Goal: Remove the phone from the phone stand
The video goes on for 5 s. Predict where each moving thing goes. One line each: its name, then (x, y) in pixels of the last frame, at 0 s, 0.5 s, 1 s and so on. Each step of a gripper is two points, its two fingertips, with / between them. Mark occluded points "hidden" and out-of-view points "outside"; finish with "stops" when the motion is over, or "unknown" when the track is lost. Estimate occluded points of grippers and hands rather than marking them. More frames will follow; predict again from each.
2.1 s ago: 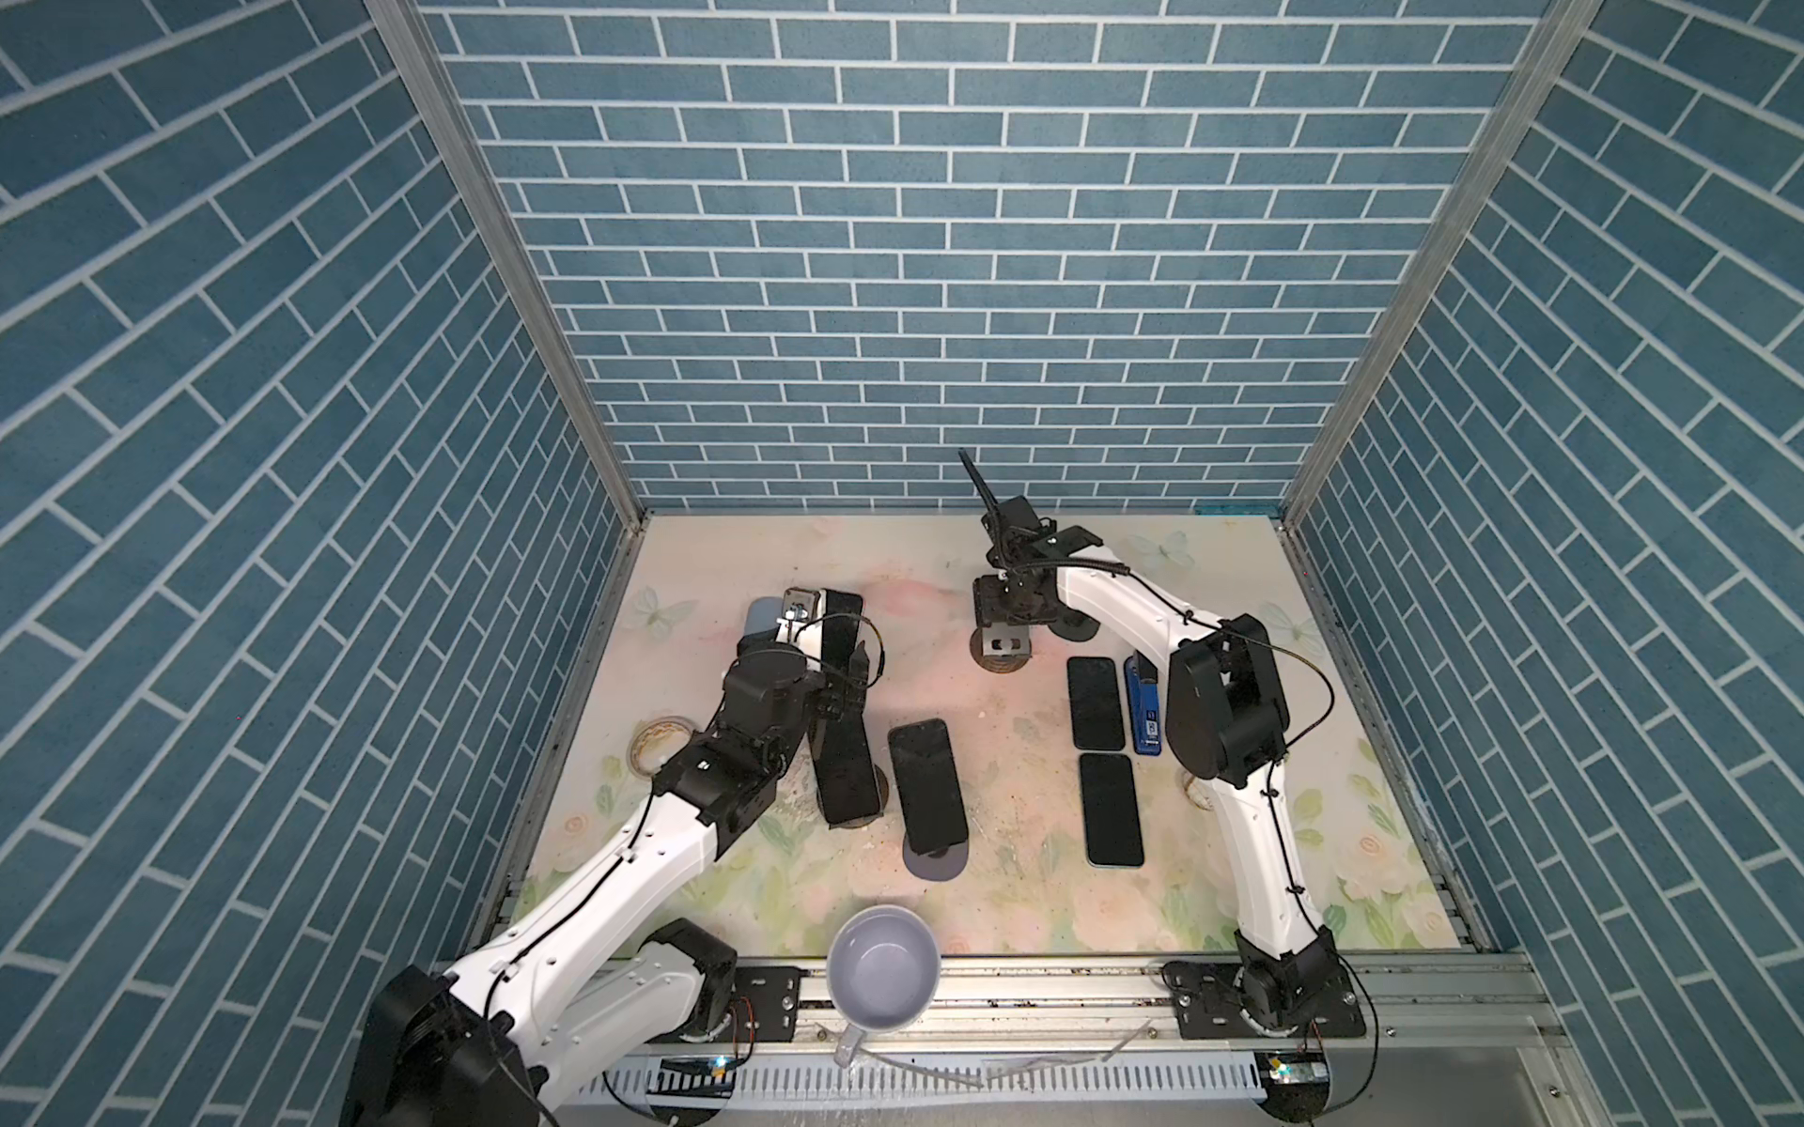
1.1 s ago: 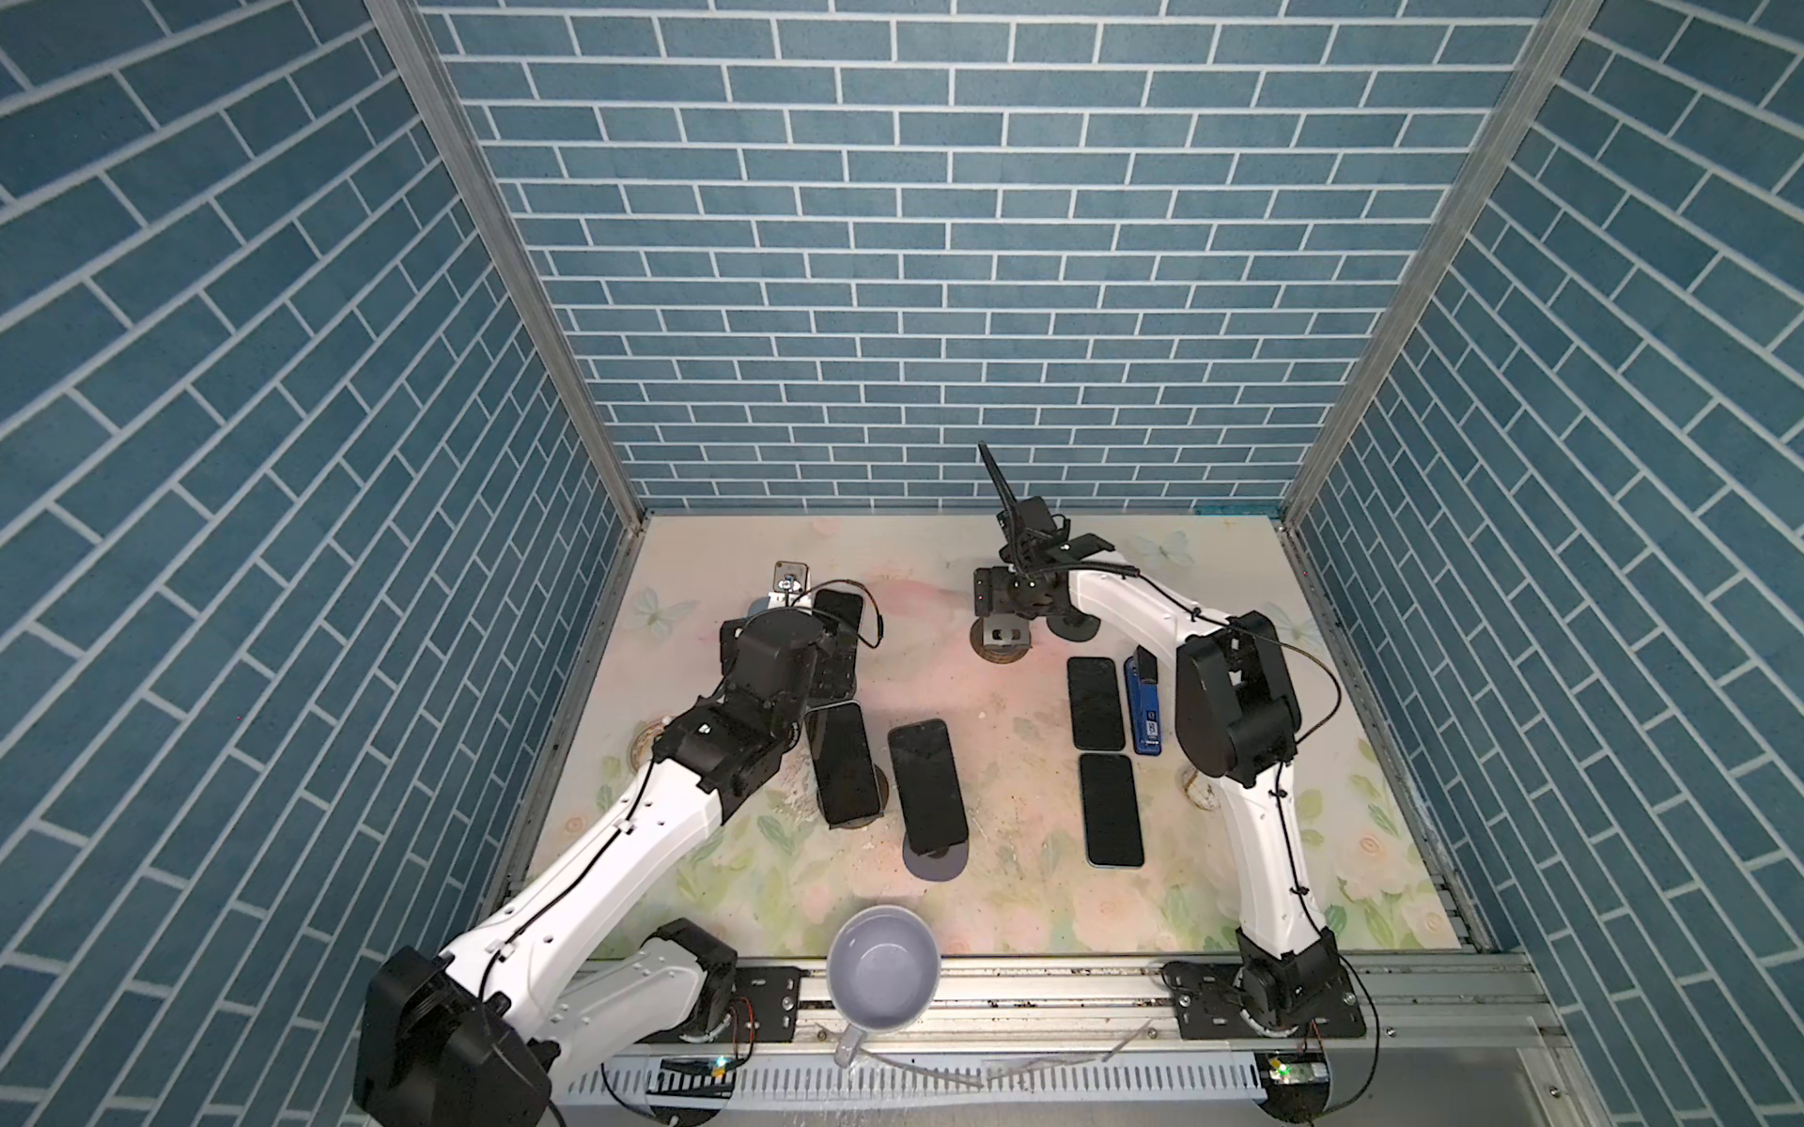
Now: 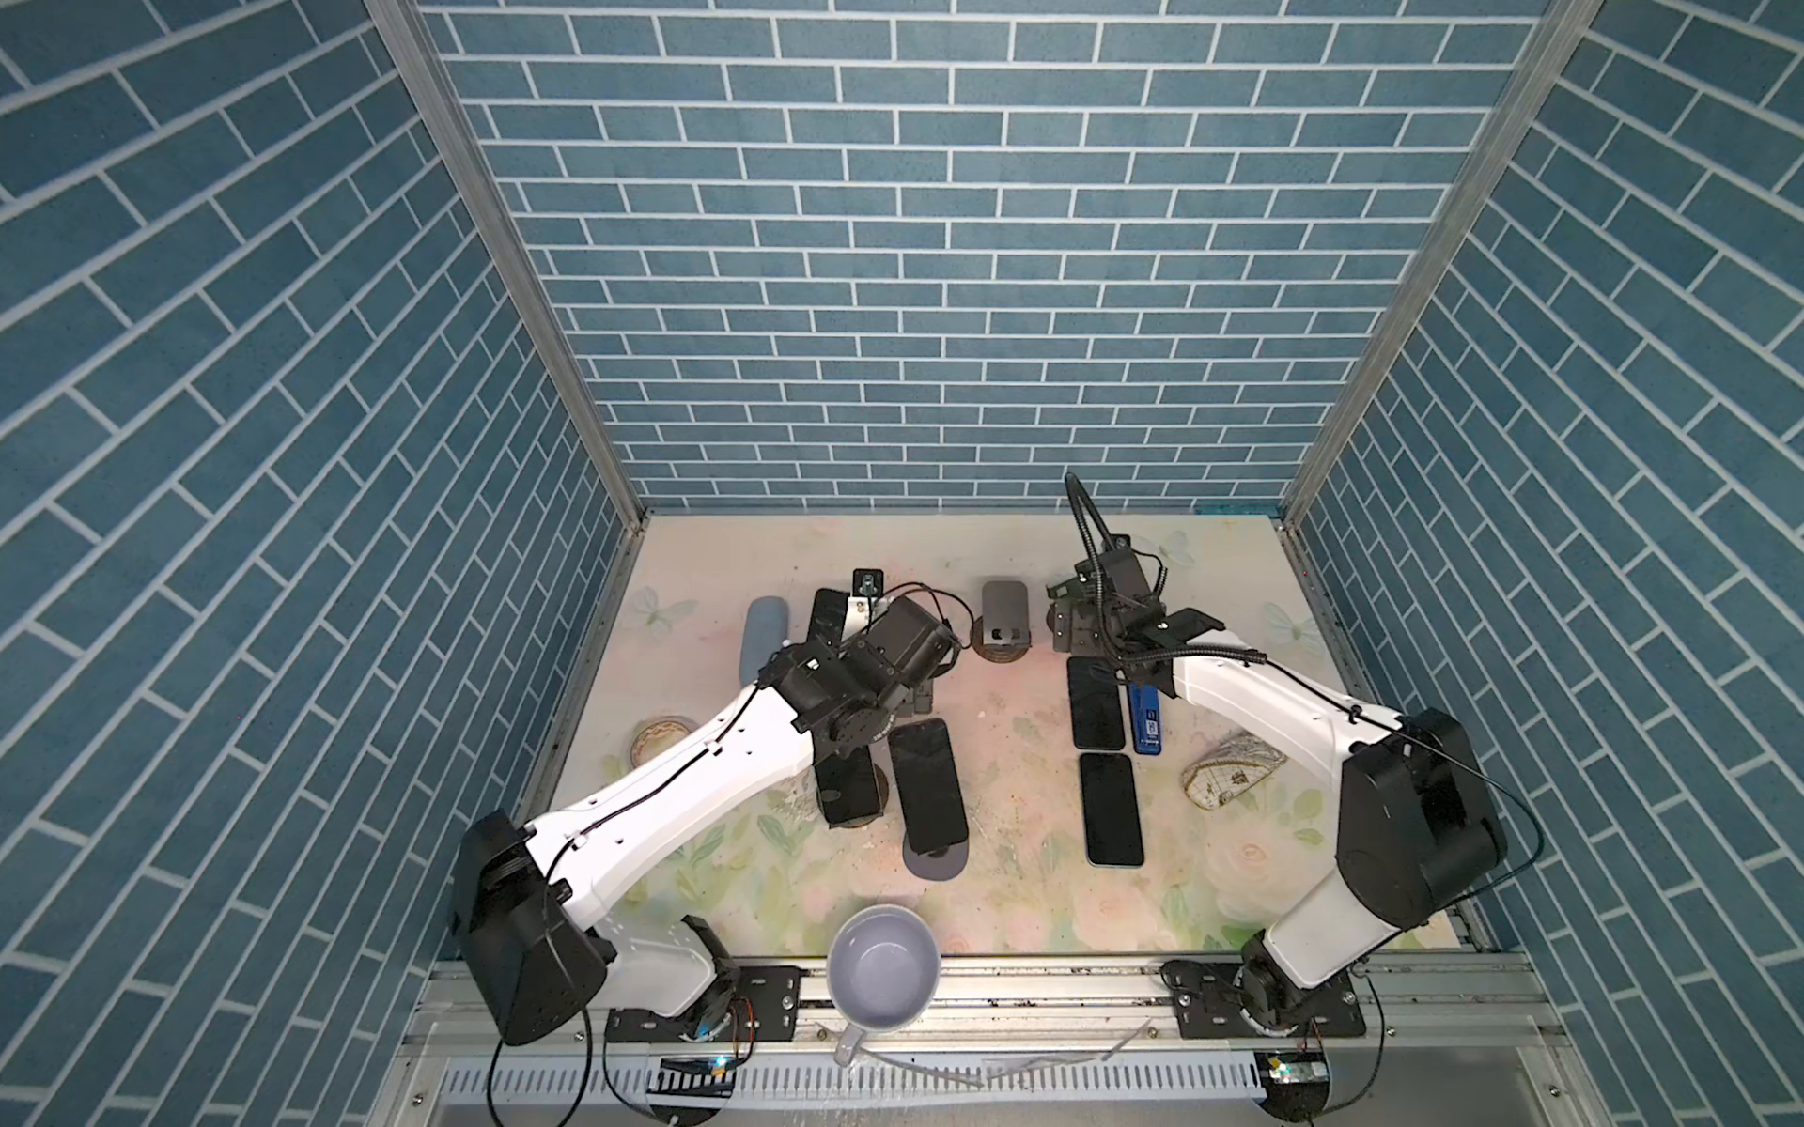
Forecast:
black smartphone: (927, 786) (927, 786) (927, 786) (927, 786) (927, 786) (932, 775) (948, 743) (993, 731) (1029, 735) stops
robot's left gripper: (827, 667)/(907, 669) (866, 714)/(946, 704) (872, 752)/(949, 732) (880, 759)/(953, 738) (893, 765)/(953, 751) (895, 762)/(951, 750) (917, 706)/(977, 705) (972, 686)/(1030, 695) (1004, 696)/(1060, 704) stops
robot's right gripper: (1067, 618)/(1132, 620) (1090, 639)/(1158, 643) (1098, 651)/(1168, 654) (1098, 660)/(1166, 663) (1097, 664)/(1166, 667) (1097, 665)/(1165, 667) (1097, 667)/(1166, 669) (1137, 654)/(1211, 663) (1159, 659)/(1235, 673) (1174, 662)/(1252, 677) (1176, 665)/(1254, 682)

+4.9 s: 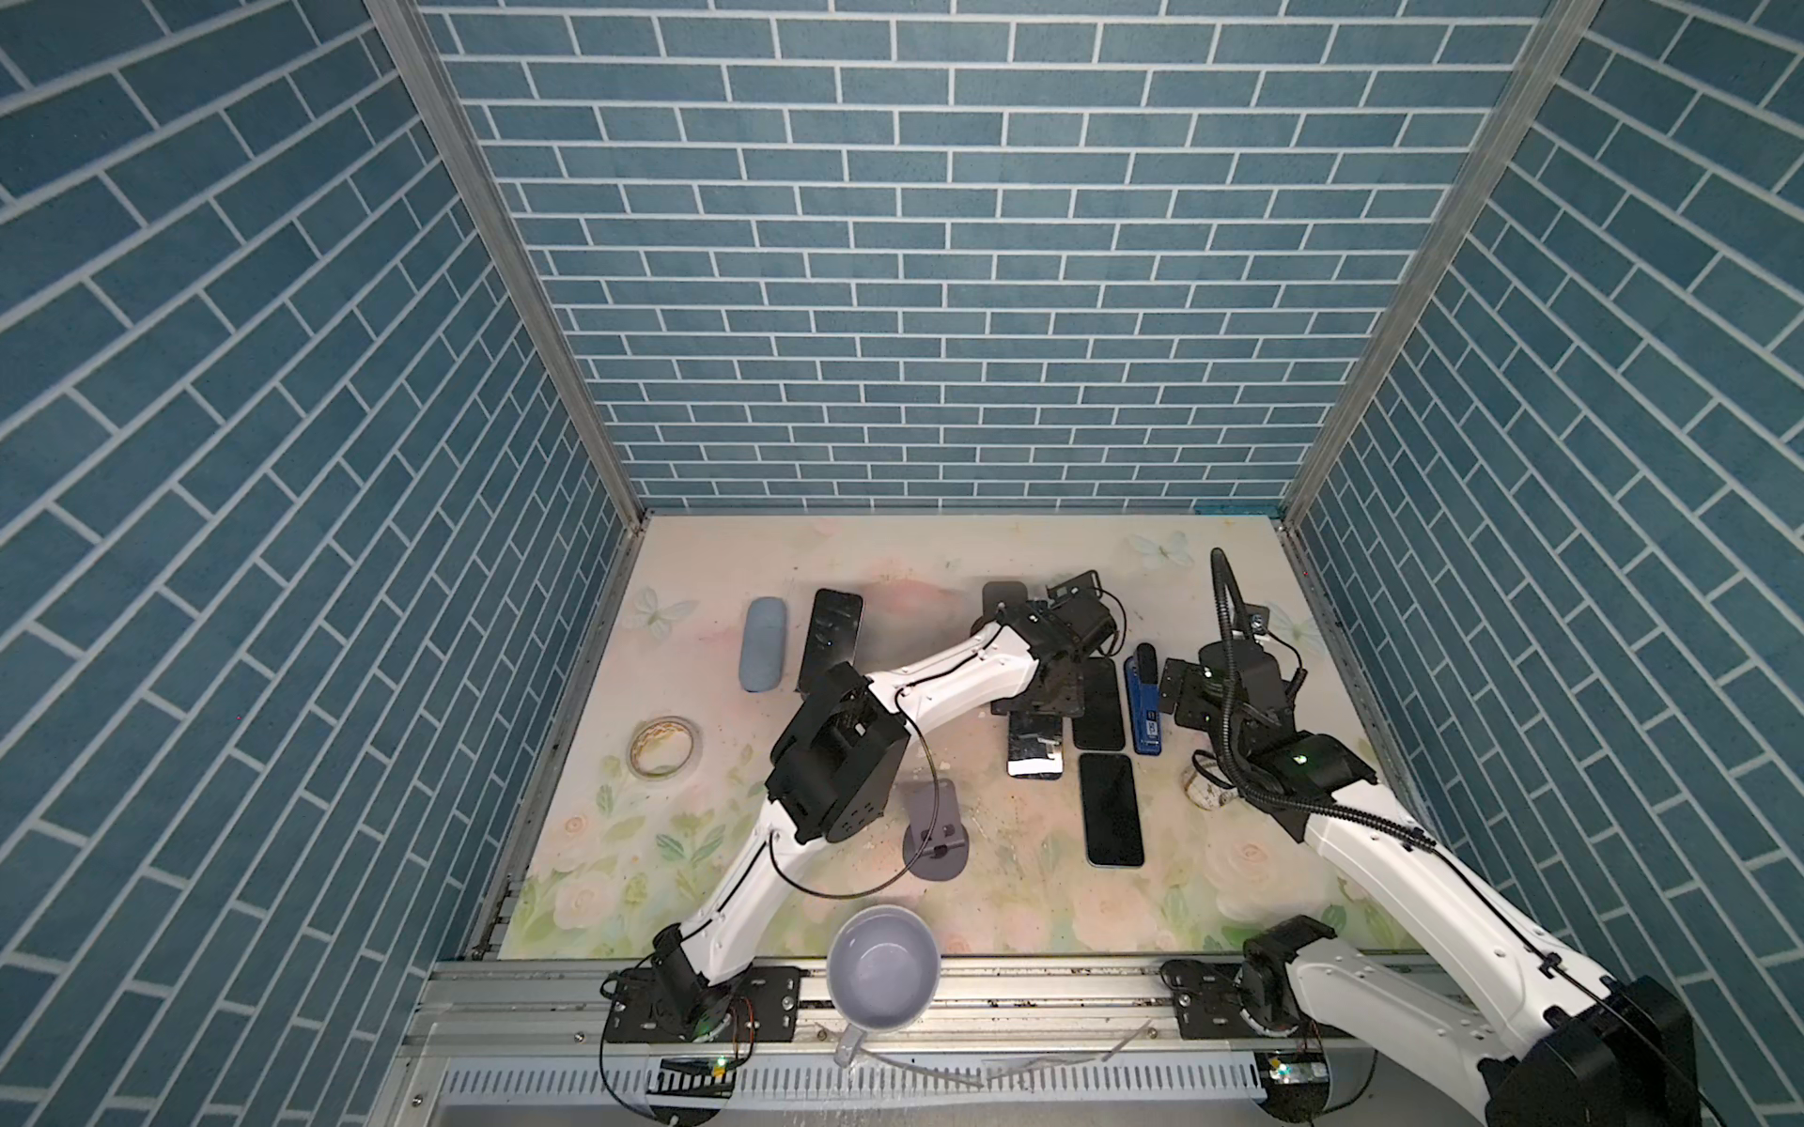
robot's left gripper: (1012, 700)/(1062, 701) (1007, 698)/(1056, 698) (1000, 701)/(1048, 699) (1000, 698)/(1047, 697) (999, 698)/(1046, 696) (998, 698)/(1047, 696) (997, 694)/(1047, 692) (994, 692)/(1046, 691) (984, 676)/(1039, 679) (975, 651)/(1034, 656) (926, 631)/(993, 633)
robot's right gripper: (1176, 666)/(1254, 682) (1171, 666)/(1248, 682) (1169, 666)/(1245, 682) (1168, 664)/(1243, 680) (1166, 664)/(1242, 679) (1166, 663)/(1241, 678) (1166, 663)/(1241, 678) (1160, 667)/(1234, 681) (1151, 673)/(1224, 686) (1146, 676)/(1218, 687) (1121, 682)/(1189, 690)

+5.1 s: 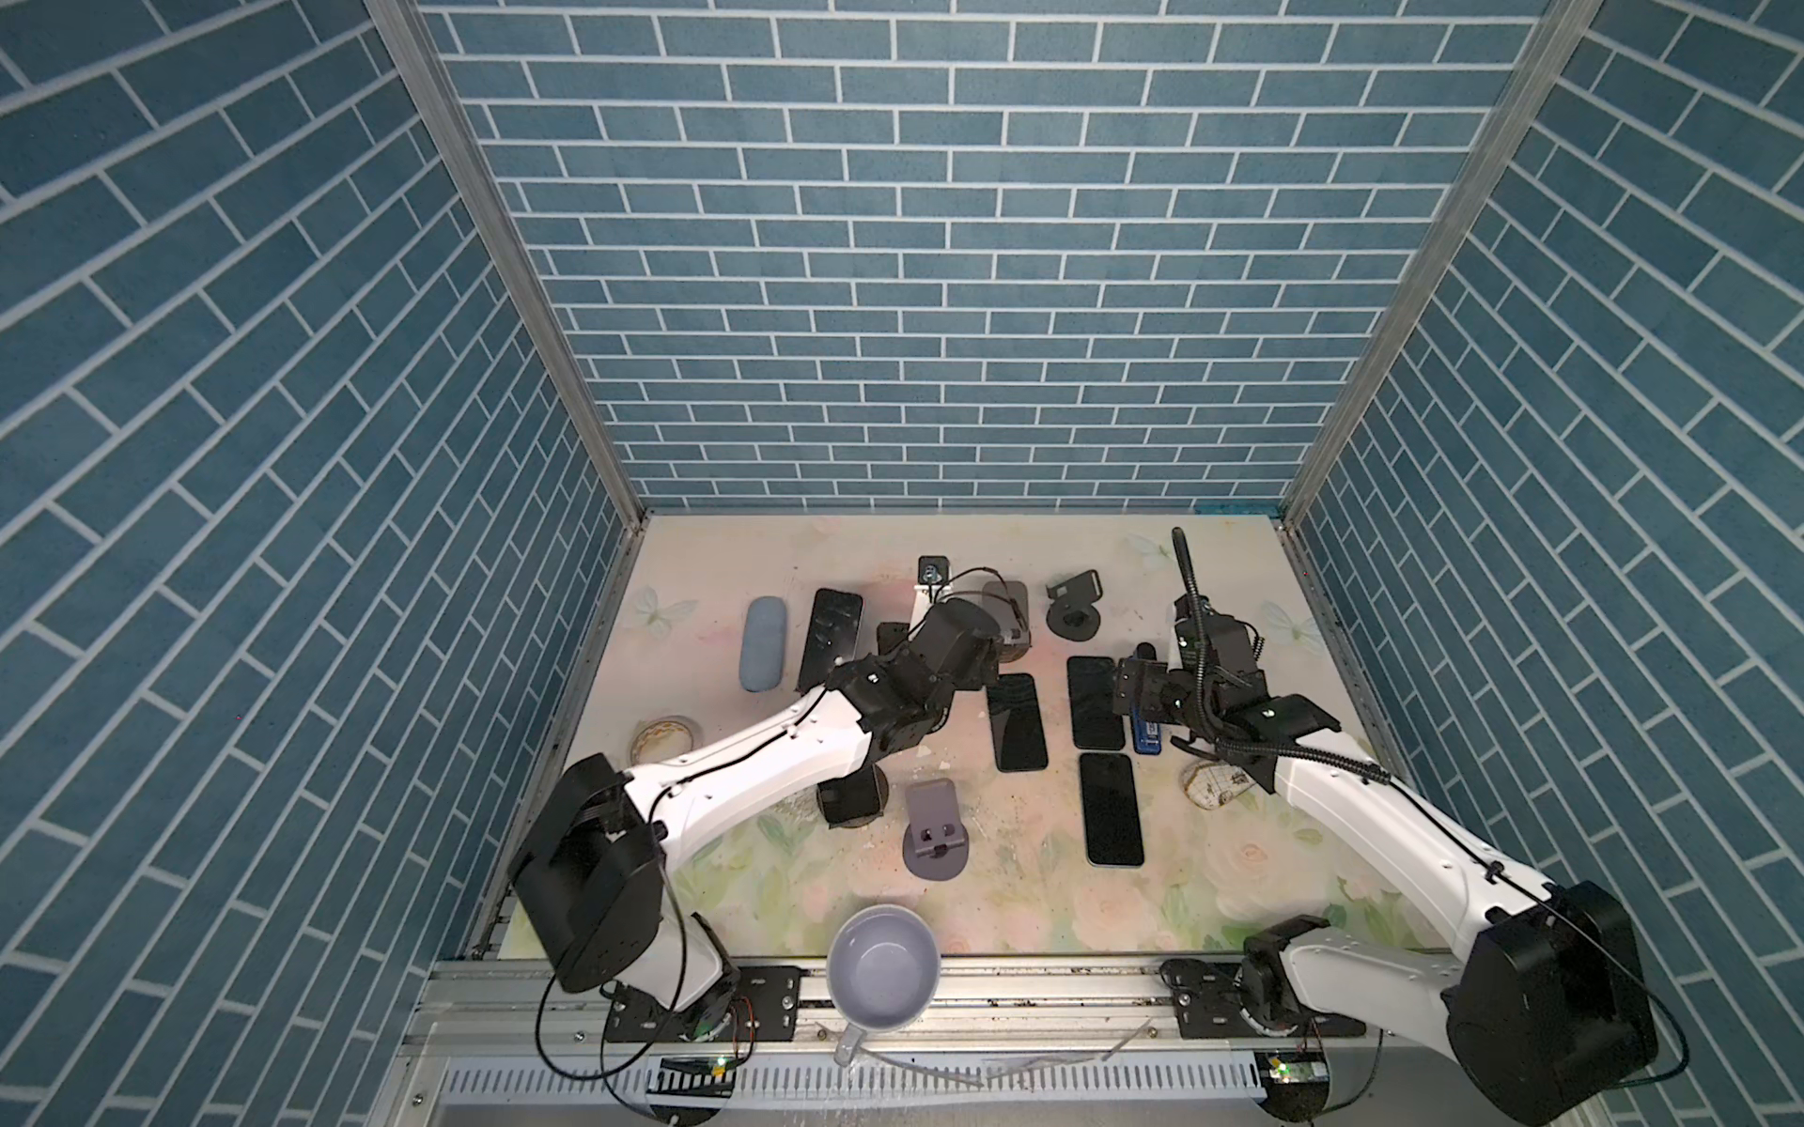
purple phone stand: (933, 831) (933, 831) (933, 831) (933, 831) (934, 831) (937, 831) (947, 827) (949, 788) (949, 724) (942, 662) (937, 633)
robot's left gripper: (913, 629)/(983, 631) (823, 634)/(903, 626) (740, 676)/(823, 657) (706, 705)/(790, 681) (692, 721)/(777, 697) (689, 724)/(774, 701) (692, 724)/(777, 702) (693, 724)/(778, 702) (700, 721)/(785, 701) (723, 702)/(807, 687) (731, 692)/(812, 677)
robot's right gripper: (1112, 677)/(1180, 685) (1033, 693)/(1098, 685) (960, 740)/(1025, 719) (911, 780)/(974, 750) (894, 801)/(958, 769) (910, 812)/(962, 786) (918, 810)/(959, 790) (919, 767)/(958, 752) (925, 698)/(963, 688) (917, 620)/(952, 613) (917, 612)/(951, 606)

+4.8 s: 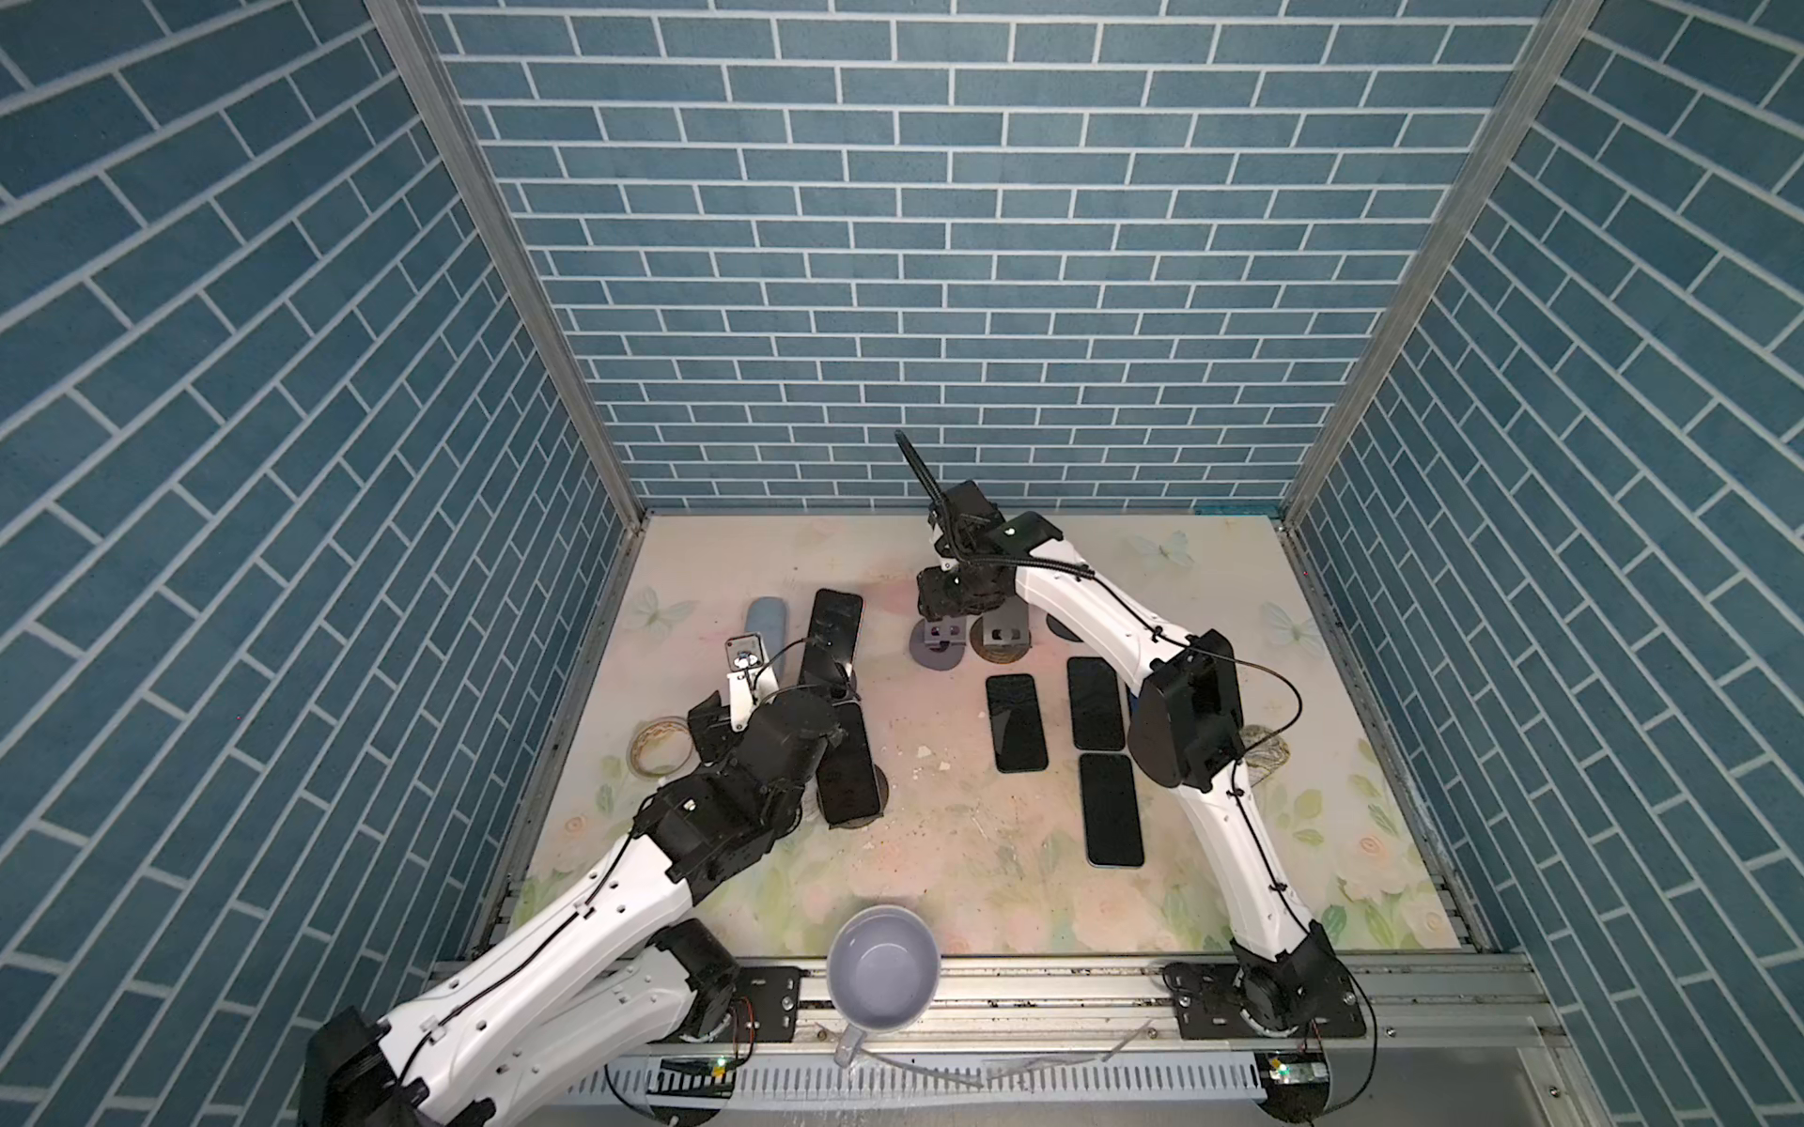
robot's left gripper: (724, 694)/(807, 678) (738, 690)/(818, 676) (749, 672)/(829, 658) (751, 676)/(831, 663) (756, 683)/(836, 670) (778, 716)/(854, 700) (791, 722)/(865, 704) (800, 724)/(867, 708) (808, 724)/(863, 711) (811, 720)/(866, 709) (819, 689)/(876, 679)
robot's right gripper: (918, 610)/(952, 603) (917, 617)/(950, 611) (911, 618)/(953, 608) (917, 601)/(964, 589) (957, 593)/(1010, 579) (990, 616)/(1045, 601) (996, 626)/(1051, 611) (1001, 633)/(1057, 618) stops

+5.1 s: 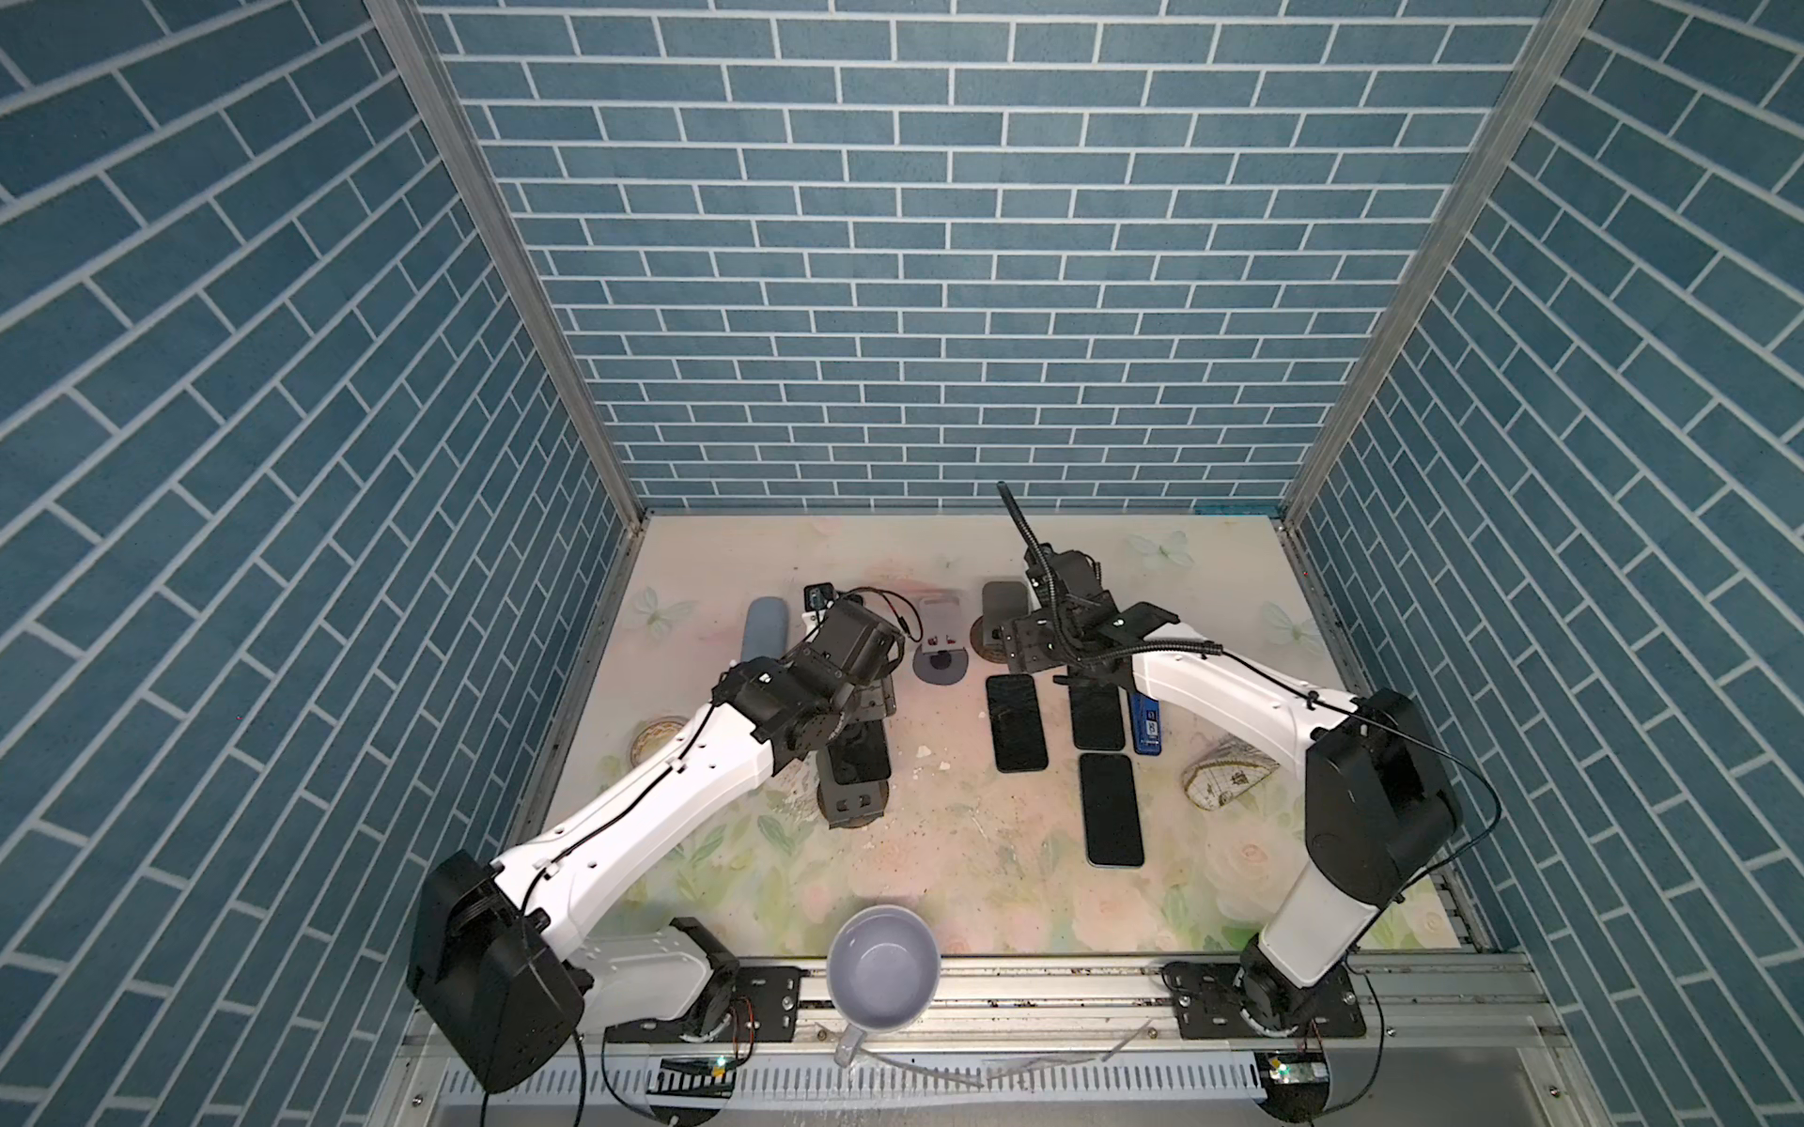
black smartphone: (854, 727) (889, 718) (920, 718) (940, 730) (951, 739) stops
robot's left gripper: (821, 688)/(878, 678) (859, 673)/(916, 668) (896, 674)/(951, 673) (918, 687)/(970, 687) (931, 690)/(982, 690) (936, 699)/(985, 699) (929, 706)/(978, 707) stops
robot's right gripper: (1008, 640)/(1063, 626) (1022, 639)/(1079, 627) (1037, 646)/(1094, 635) (1049, 652)/(1107, 643) (1059, 650)/(1117, 644) stops

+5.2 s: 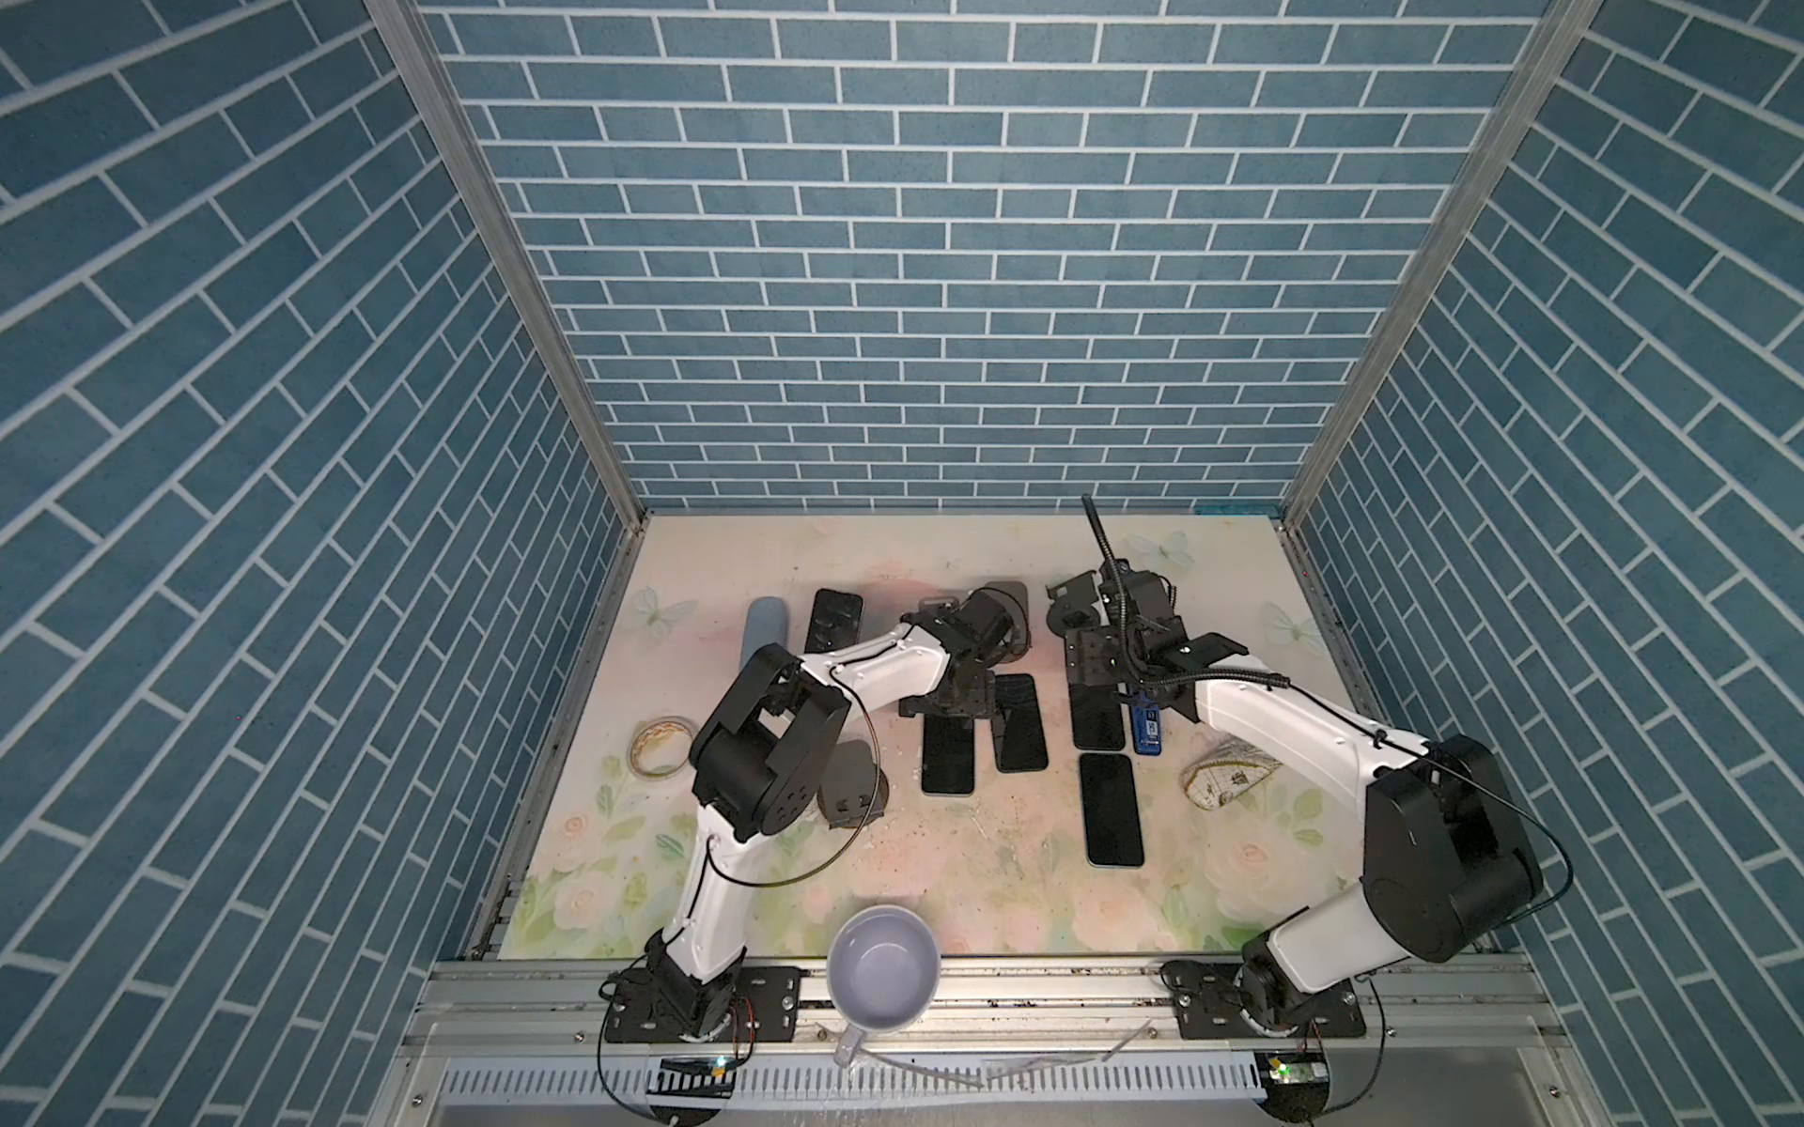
dark grey phone stand: (851, 783) (851, 783) (851, 783) (851, 783) (851, 783) (852, 783) (854, 783) (865, 745) (878, 705) (883, 694) (888, 685)
robot's left gripper: (921, 704)/(976, 705) (924, 677)/(981, 678) (898, 671)/(961, 672) (845, 686)/(918, 679) (811, 737)/(884, 718) (822, 765)/(886, 748) (825, 768)/(874, 754) (850, 711)/(899, 706) (860, 681)/(907, 683) (866, 663)/(911, 665) (865, 661)/(917, 664)

